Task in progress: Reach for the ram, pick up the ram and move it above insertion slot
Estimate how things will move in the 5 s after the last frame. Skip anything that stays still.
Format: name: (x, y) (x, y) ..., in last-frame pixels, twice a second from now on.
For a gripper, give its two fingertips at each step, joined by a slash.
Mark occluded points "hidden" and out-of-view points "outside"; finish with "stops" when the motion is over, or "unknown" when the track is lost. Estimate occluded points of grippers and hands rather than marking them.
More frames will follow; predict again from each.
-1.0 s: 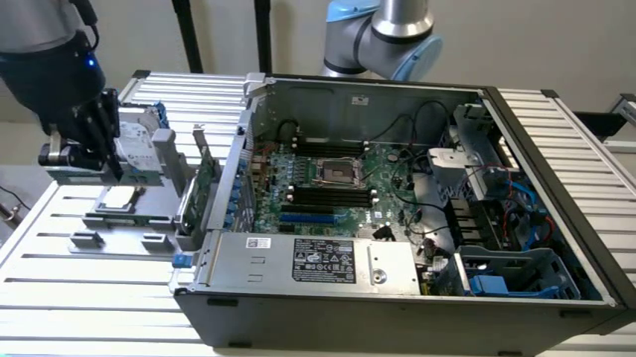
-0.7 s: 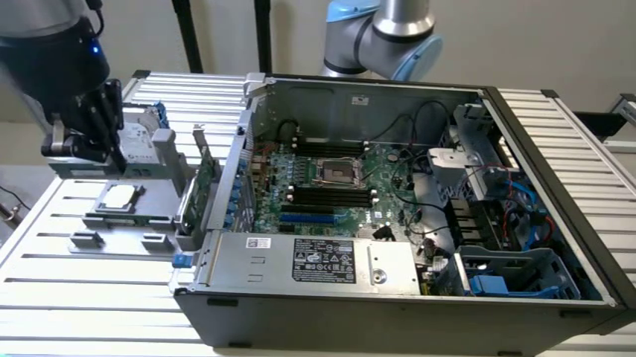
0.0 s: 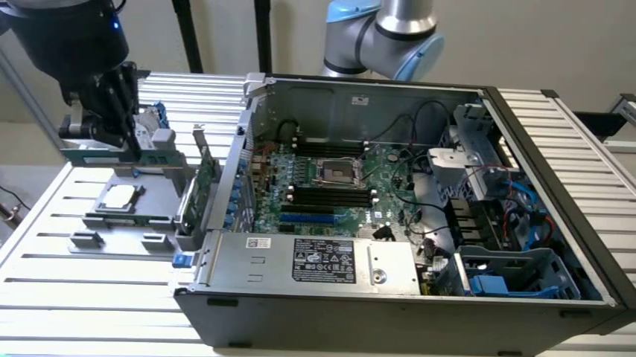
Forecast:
green RAM stick: (123, 158) (139, 152) (157, 148) (176, 147) (196, 146) (216, 146) (236, 146) (256, 146) (276, 146) (289, 142) (299, 138)
black robot gripper: (130, 161)/(136, 155) (147, 155)/(153, 149) (165, 151)/(171, 145) (184, 150)/(190, 144) (204, 149)/(209, 143) (224, 149)/(228, 143) (244, 149)/(247, 142) (264, 149)/(266, 142) (284, 149)/(285, 142) (297, 145)/(298, 138) (307, 141)/(308, 134)

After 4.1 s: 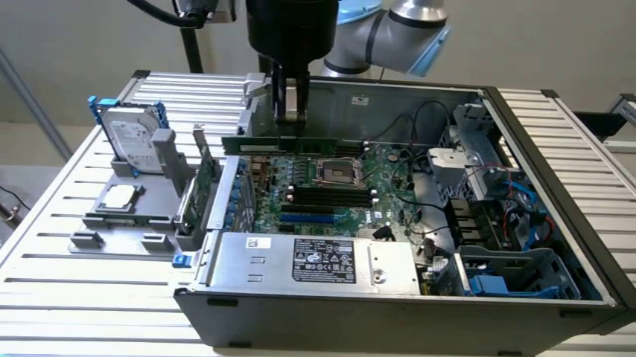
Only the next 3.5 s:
green RAM stick: (280, 146) (291, 141) (301, 137) (311, 132) (322, 128) (327, 125) stops
black robot gripper: (288, 149)/(289, 142) (299, 144)/(300, 138) (309, 140)/(310, 133) (320, 136)/(320, 129) (331, 132)/(331, 125) (336, 129)/(336, 122) stops

